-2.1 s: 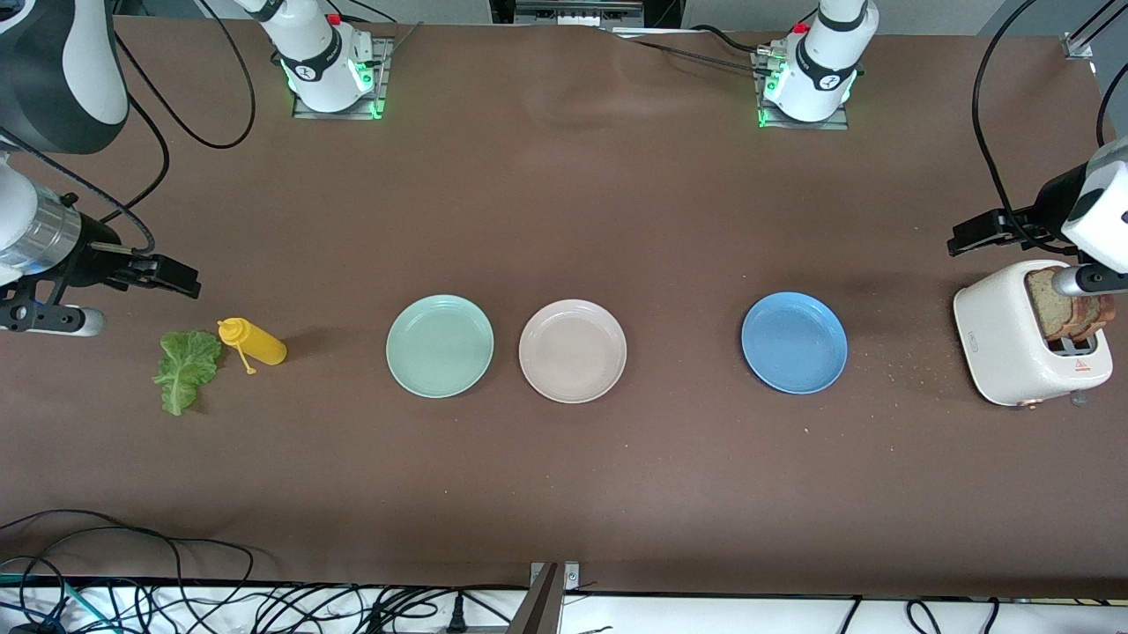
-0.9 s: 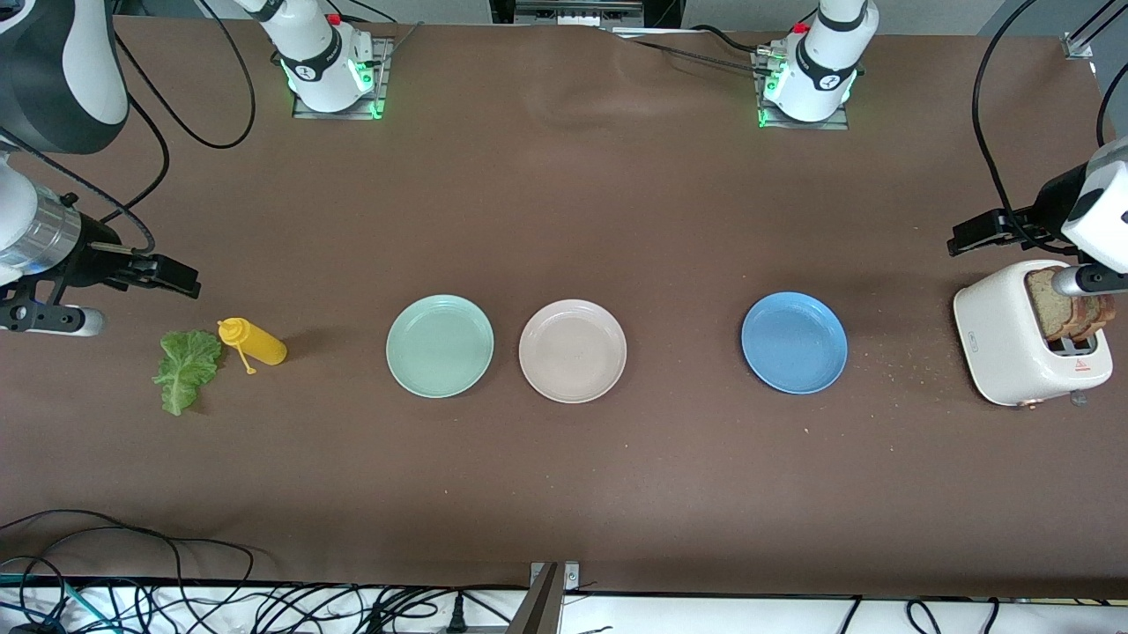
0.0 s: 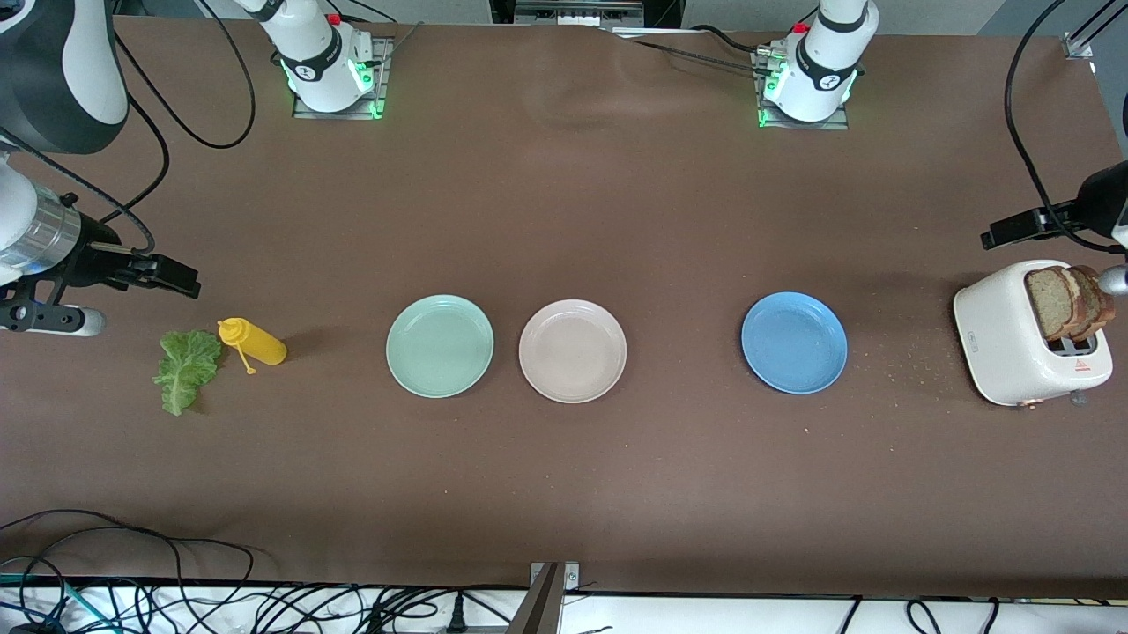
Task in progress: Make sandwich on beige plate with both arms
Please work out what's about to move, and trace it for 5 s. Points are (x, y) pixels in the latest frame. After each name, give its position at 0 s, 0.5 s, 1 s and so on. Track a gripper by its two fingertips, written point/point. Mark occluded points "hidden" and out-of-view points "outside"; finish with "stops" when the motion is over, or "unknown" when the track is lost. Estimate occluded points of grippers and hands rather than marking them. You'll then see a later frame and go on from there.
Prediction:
robot's left gripper: (987, 241)/(1051, 229) (1029, 262)/(1093, 244) (1047, 304)/(1106, 289) (1039, 316)/(1097, 303) (1032, 320)/(1087, 307) (1026, 319)/(1081, 307) (1028, 309)/(1078, 297) (1024, 297)/(1063, 289) (1053, 289)/(1061, 288) (1073, 291)/(1081, 291) (1084, 284)/(1090, 284)

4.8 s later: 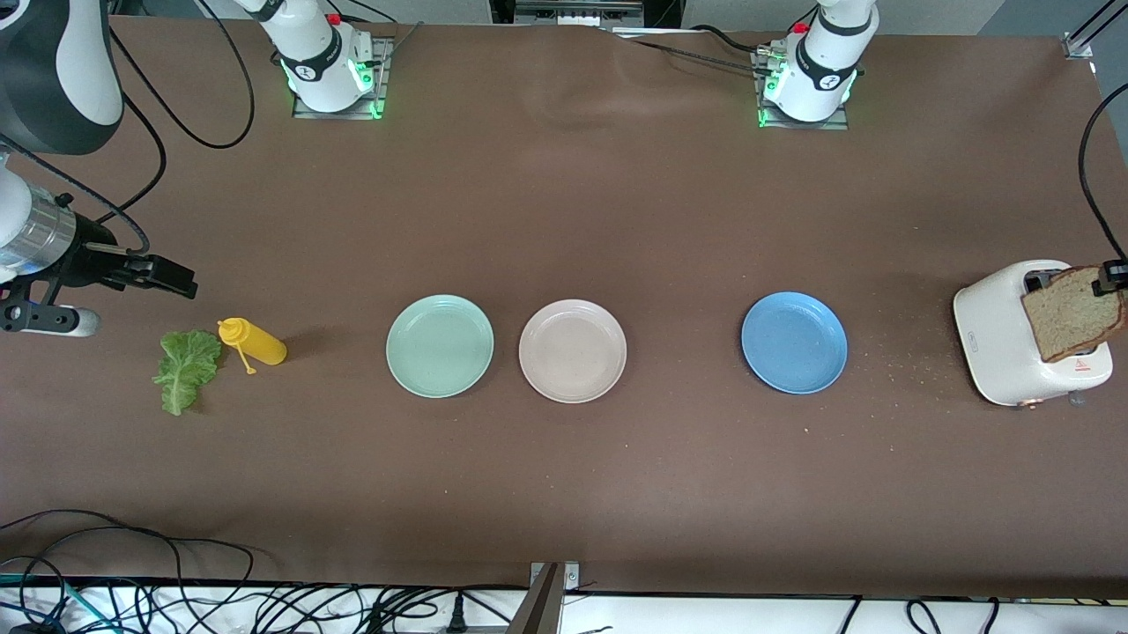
bread slice: (1072, 313) (983, 313) (848, 324) (742, 338) (638, 353) (597, 352) (579, 347) (571, 345) (571, 349) stops
green lettuce leaf: (187, 368) (187, 368) (187, 368) (187, 368) (187, 368) (187, 368) (187, 368) (187, 368) (184, 372) (176, 374) (133, 365)
robot's left gripper: (1096, 288)/(1103, 288) (1005, 287)/(1009, 288) (860, 304)/(863, 305) (755, 326)/(757, 327) (657, 339)/(659, 339) (614, 335)/(616, 335) (595, 329)/(597, 329) (586, 328)/(588, 328) (581, 329)/(585, 329) (587, 334)/(611, 337) (624, 329)/(658, 333)
robot's right gripper: (125, 284)/(190, 292) (125, 284)/(190, 292) (125, 284)/(188, 292) (94, 286)/(157, 292) (72, 321)/(133, 320) (95, 360)/(147, 358) (133, 361)/(181, 357) (157, 356)/(202, 348) (171, 354)/(188, 351) (172, 356)/(175, 355) (117, 339)/(120, 338)

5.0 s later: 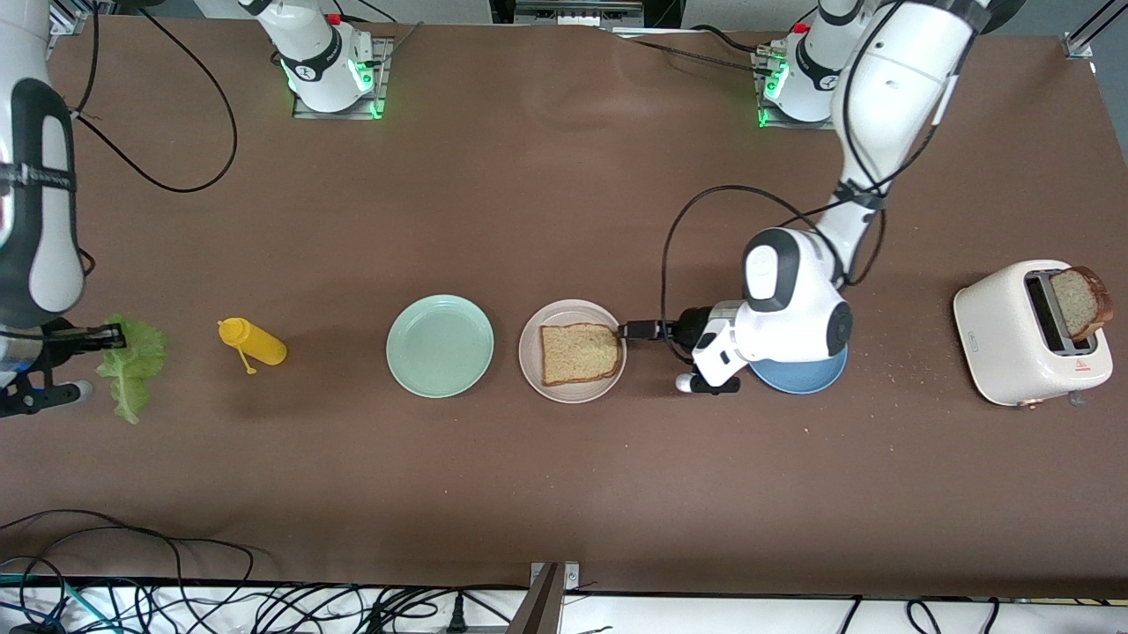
green lettuce leaf: (132, 365) (218, 361) (421, 366) (483, 363) (545, 360) (583, 358) (582, 358) (592, 361) stops
robot's left gripper: (623, 329)/(657, 333) (729, 329)/(771, 332) (841, 299)/(897, 305) (910, 260)/(970, 259) (947, 241)/(1013, 239) (968, 207)/(1039, 206) (965, 208)/(1035, 213) (959, 217)/(1028, 222) (958, 221)/(1028, 226) stops
robot's right gripper: (118, 339)/(121, 339) (199, 331)/(203, 331) (425, 334)/(428, 334) (520, 362)/(522, 365) (582, 358)/(582, 361) (599, 345)/(600, 348) (593, 345)/(594, 348) (582, 331)/(591, 364) (517, 325)/(533, 374) (362, 296)/(405, 335) (182, 291)/(250, 305)

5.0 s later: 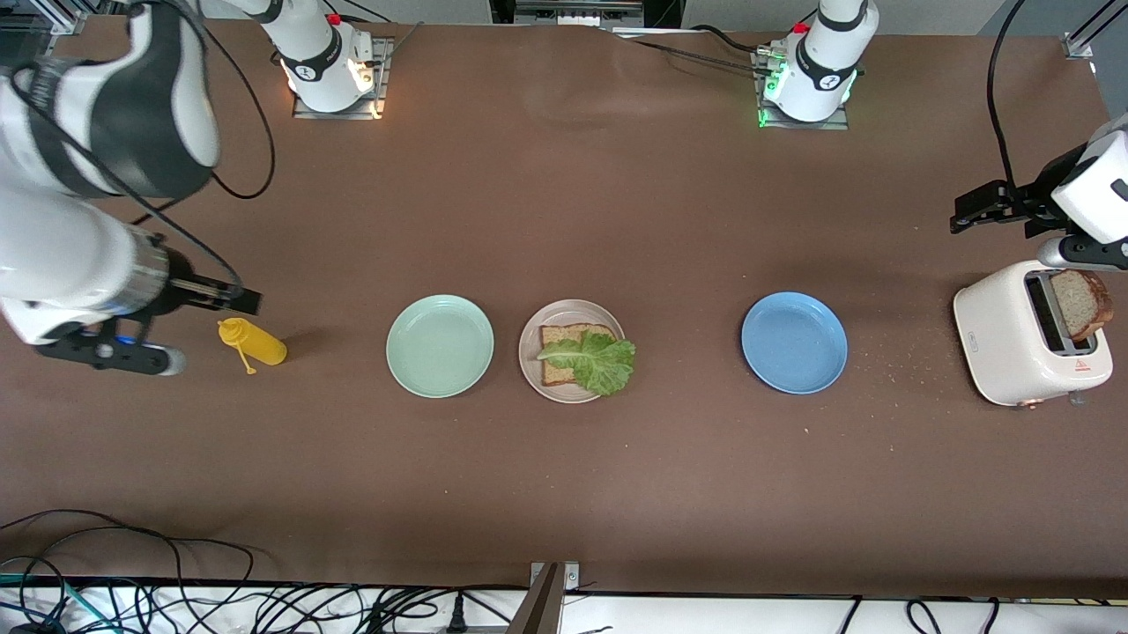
yellow mustard bottle: (254, 342) (254, 342) (254, 342) (254, 342) (254, 342) (254, 342) (254, 342) (254, 342) (255, 342) (272, 344) (328, 361)
robot's right gripper: (183, 291)/(251, 305) (97, 301)/(166, 305) (131, 298)/(193, 299) (124, 297)/(188, 297) (123, 323)/(181, 299) (149, 331)/(187, 290) (182, 340)/(209, 297) (217, 350)/(239, 306) (253, 356)/(271, 313) (274, 357)/(282, 337) (326, 375)/(331, 361)

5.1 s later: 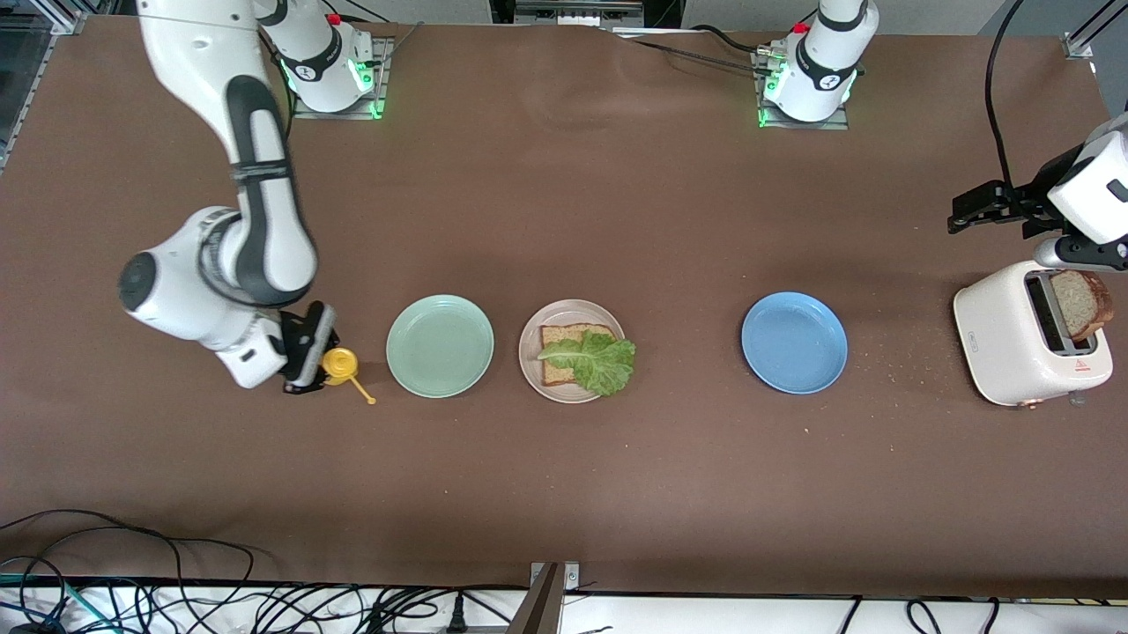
yellow mustard bottle: (338, 365) (419, 352) (452, 334) (474, 324) (474, 330) (474, 336) (429, 351) (357, 371) (307, 362) (266, 341) (242, 328)
robot's left gripper: (952, 225)/(1021, 231) (951, 225)/(1020, 231) (952, 226)/(1020, 231) (951, 226)/(1020, 231) (951, 226)/(1020, 231) (951, 226)/(1020, 231) (952, 226)/(1020, 231) (964, 239)/(1029, 240) (1034, 241)/(1097, 232) (1053, 254)/(1119, 243) (1089, 281)/outside
robot's right gripper: (340, 373)/(343, 364) (400, 359)/(403, 352) (436, 333)/(439, 327) (468, 333)/(470, 327) (478, 340)/(479, 334) (473, 340)/(475, 335) (431, 350)/(434, 345) (333, 363)/(339, 356) (262, 345)/(268, 338) (245, 335)/(249, 328) (256, 327)/(259, 320)

